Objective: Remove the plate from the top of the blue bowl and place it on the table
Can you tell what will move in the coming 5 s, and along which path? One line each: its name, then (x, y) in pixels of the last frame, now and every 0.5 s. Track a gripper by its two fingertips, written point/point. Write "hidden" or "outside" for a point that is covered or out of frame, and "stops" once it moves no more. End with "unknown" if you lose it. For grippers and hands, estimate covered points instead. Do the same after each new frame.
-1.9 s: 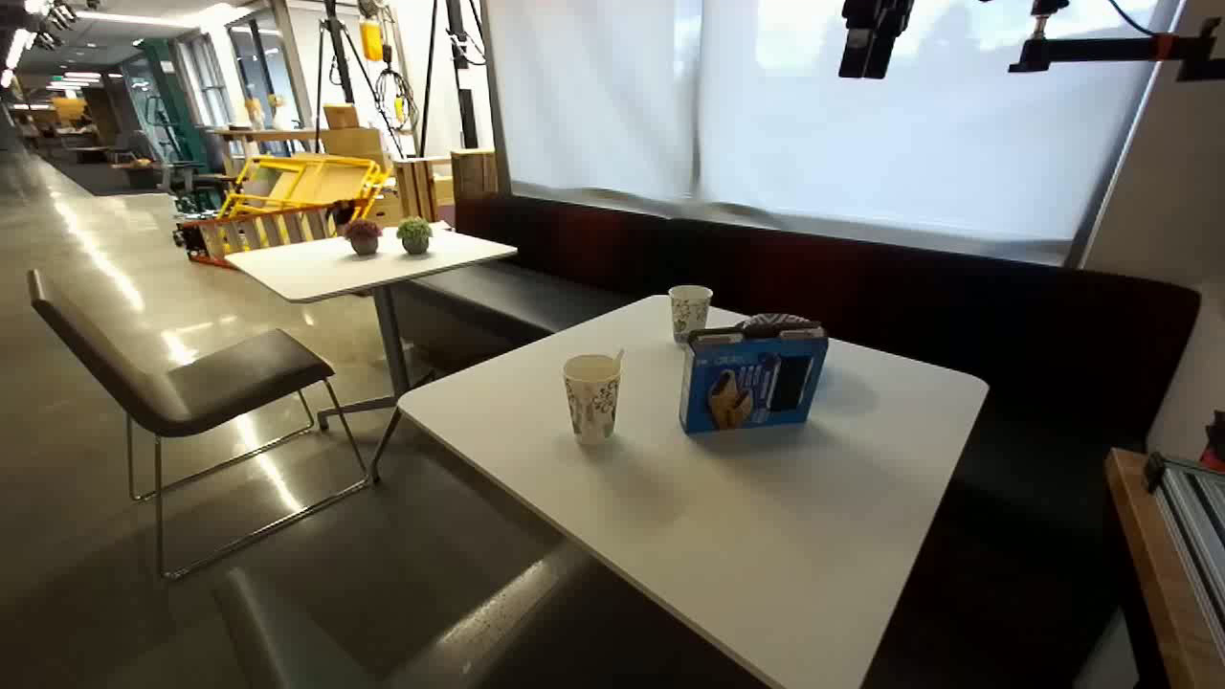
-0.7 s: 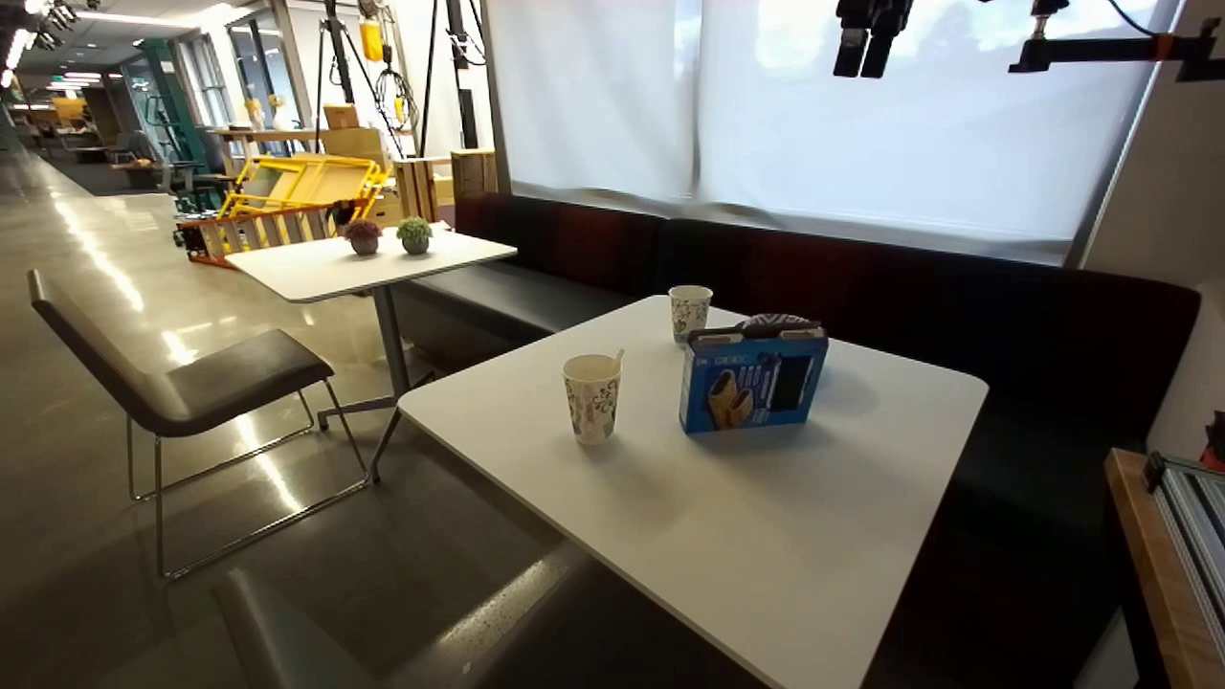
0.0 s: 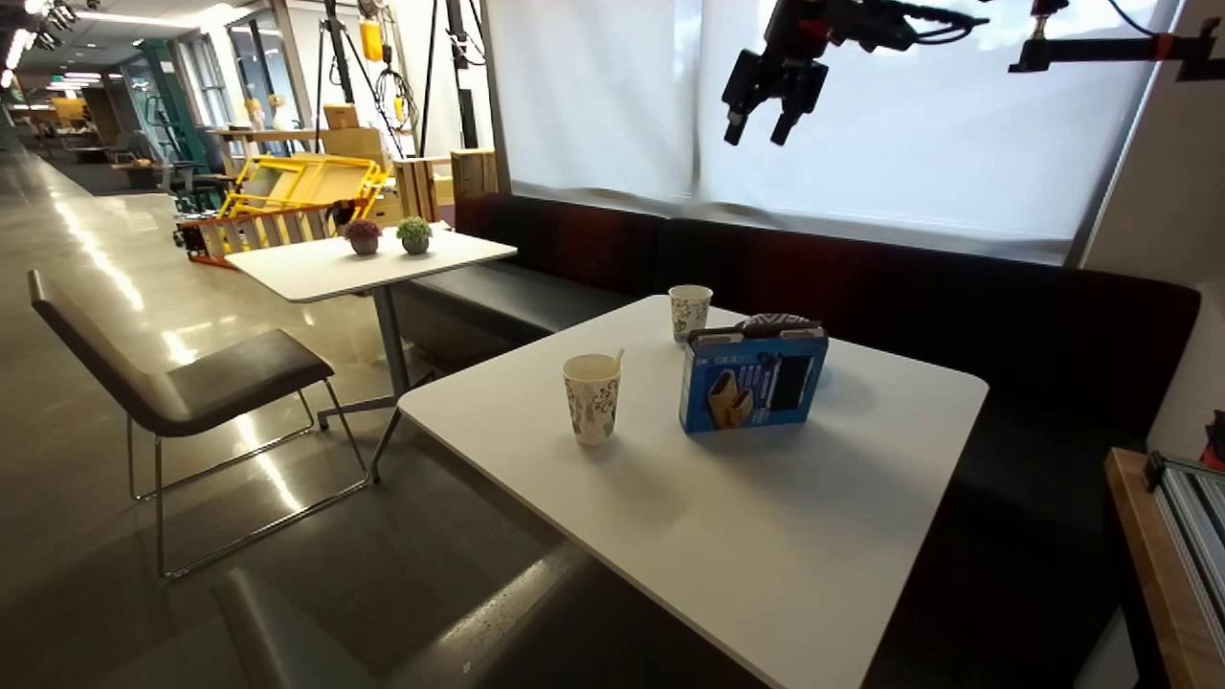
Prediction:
gripper: (775, 144)/(733, 144) (754, 223)/(711, 223) (751, 260)/(708, 261) (764, 287)/(722, 290) (763, 287)/(721, 290) (772, 294)/(730, 298) (768, 319)/(743, 323) (764, 329)/(742, 333) (760, 334)/(745, 336) stops

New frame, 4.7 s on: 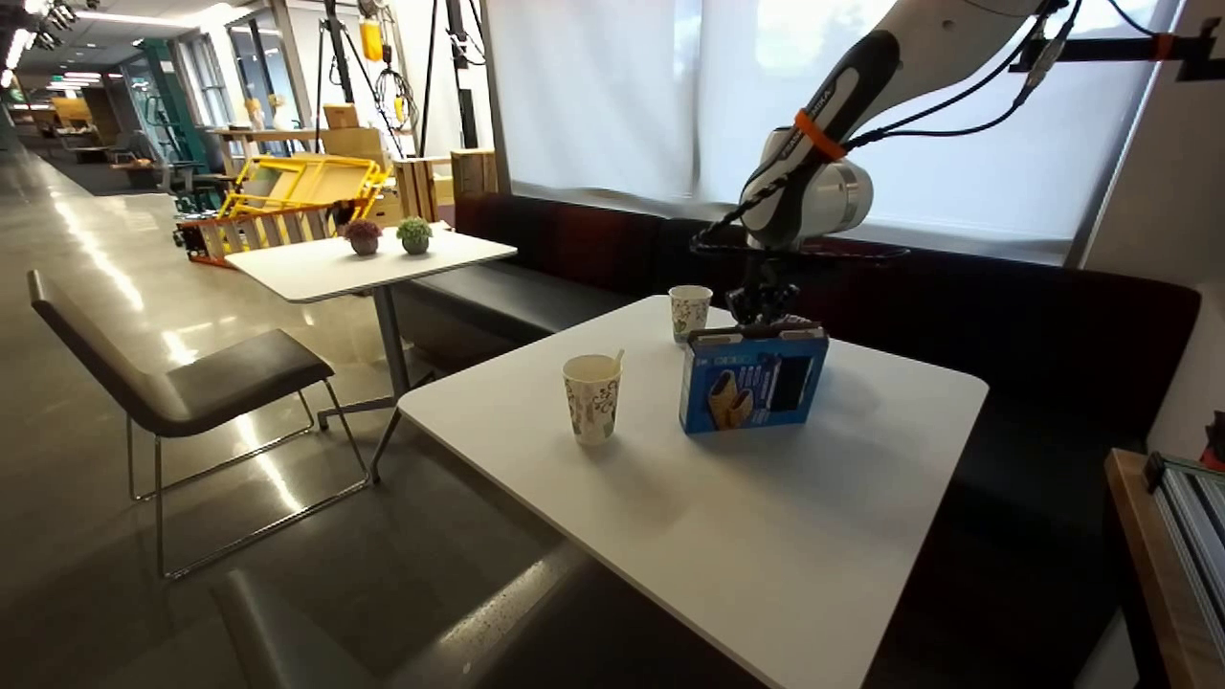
patterned paper plate: (777, 331) (784, 330) (790, 330) (796, 329) (794, 331) (787, 329) (780, 315) (757, 286) (733, 269) (719, 272) (690, 283)
gripper: (762, 338)/(748, 341) (757, 339)/(743, 341) (761, 339)/(747, 342) (773, 343)/(759, 346) (772, 347)/(758, 351) (764, 336)/(760, 338) (762, 325)/(760, 326) (741, 291)/(739, 293) (716, 287)/(715, 290) (713, 288)/(712, 290) (681, 298)/(681, 300)

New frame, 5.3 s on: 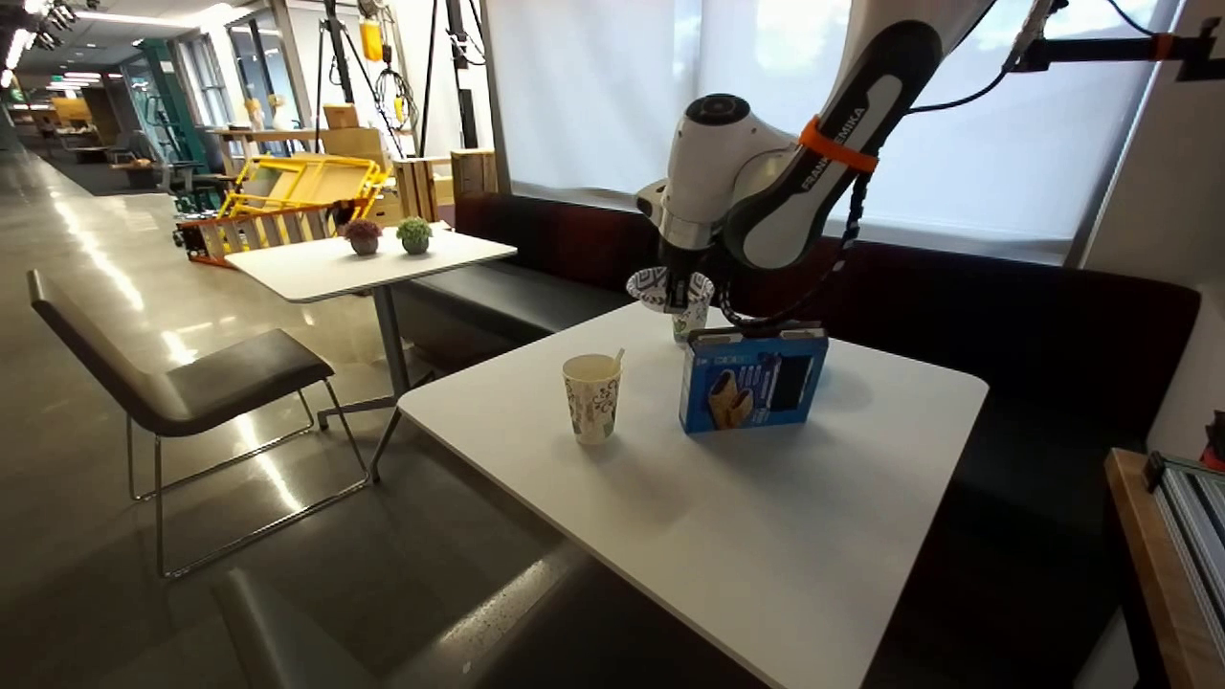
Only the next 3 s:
patterned paper plate: (670, 291) (661, 317) (657, 334) (656, 345) (656, 356) stops
gripper: (669, 310)/(669, 313) (665, 338)/(665, 340) (669, 348)/(671, 351) (670, 359)/(672, 361) (670, 359)/(676, 367) (679, 331)/(690, 351) (701, 267)/(695, 286)

